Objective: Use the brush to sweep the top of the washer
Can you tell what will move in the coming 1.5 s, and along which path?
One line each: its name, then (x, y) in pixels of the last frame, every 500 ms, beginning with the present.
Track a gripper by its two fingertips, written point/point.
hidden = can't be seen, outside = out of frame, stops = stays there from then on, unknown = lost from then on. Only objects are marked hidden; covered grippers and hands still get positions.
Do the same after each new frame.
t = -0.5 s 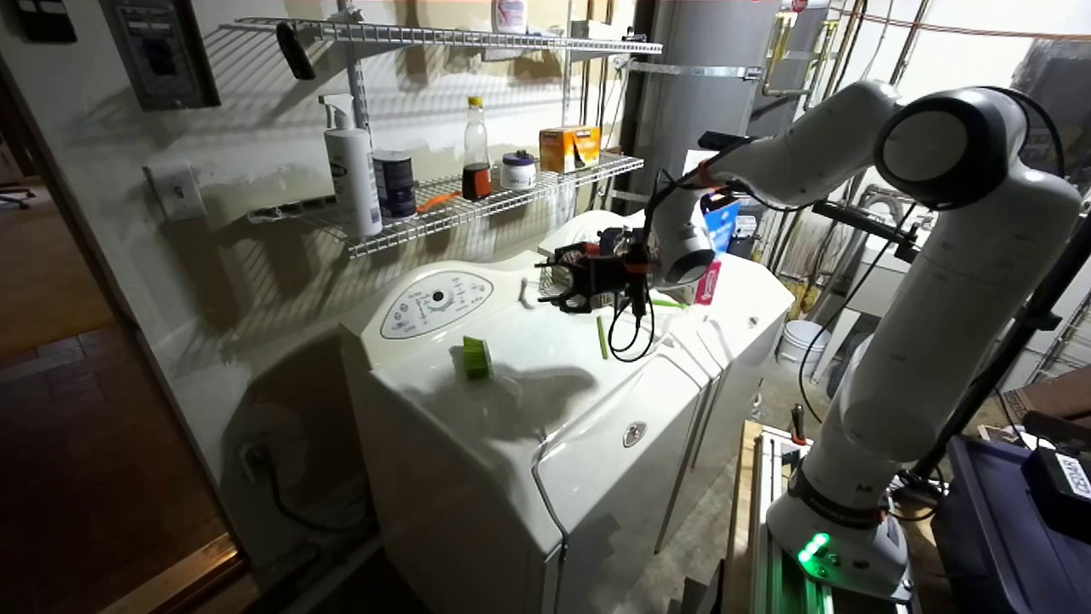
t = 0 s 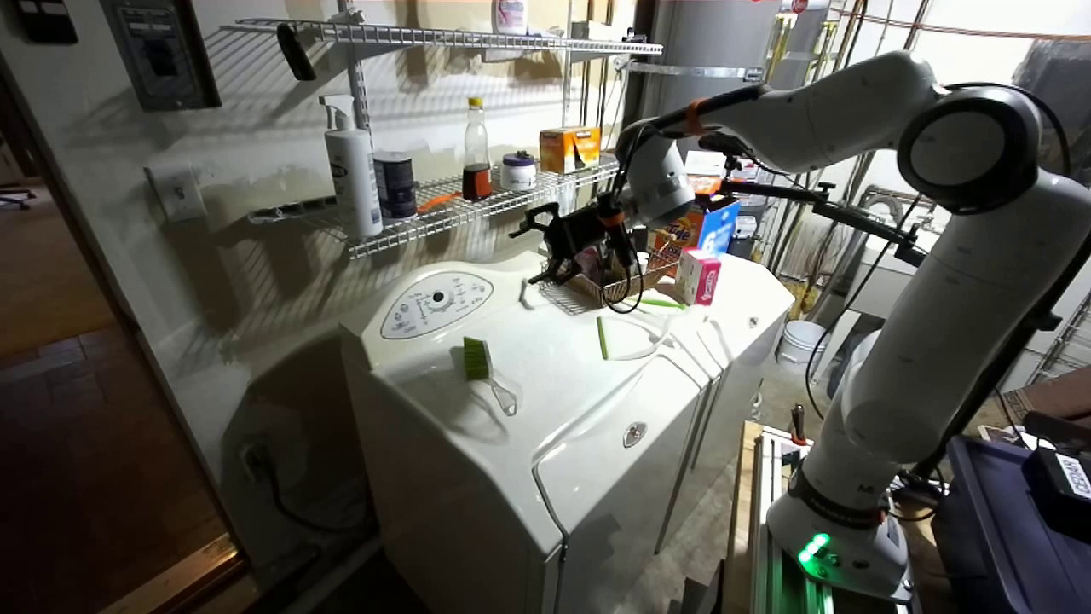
gripper: (530, 283)/(511, 241) (521, 307)/(500, 269) stops

